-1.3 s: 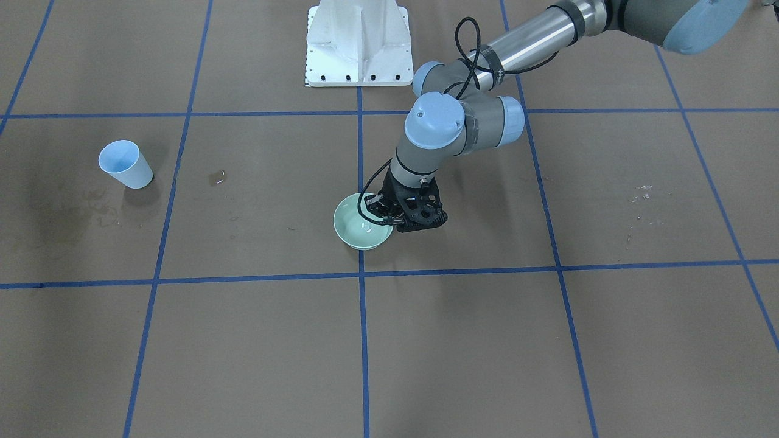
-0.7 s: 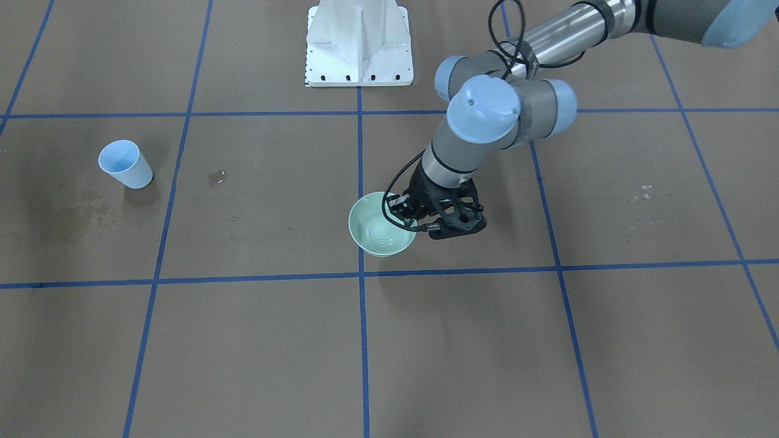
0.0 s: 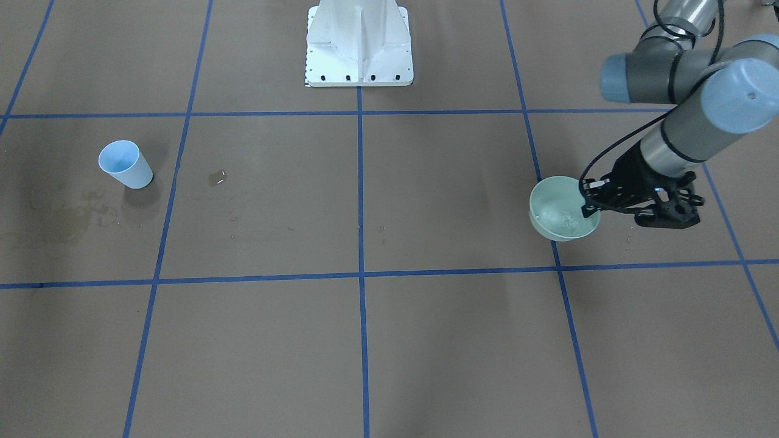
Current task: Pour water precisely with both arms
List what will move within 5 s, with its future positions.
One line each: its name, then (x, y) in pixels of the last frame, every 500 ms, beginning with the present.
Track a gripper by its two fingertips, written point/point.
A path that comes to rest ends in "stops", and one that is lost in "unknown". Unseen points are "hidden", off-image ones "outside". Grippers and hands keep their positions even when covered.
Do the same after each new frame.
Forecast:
pale green bowl: (564, 208) (604, 197) (632, 191) stops
robot's left gripper: (581, 214)/(580, 213) (638, 197)/(637, 196) (651, 197)/(650, 197) (655, 199)/(653, 199) (681, 201)/(649, 197) (710, 206)/(669, 203) outside/(765, 182) outside outside outside outside

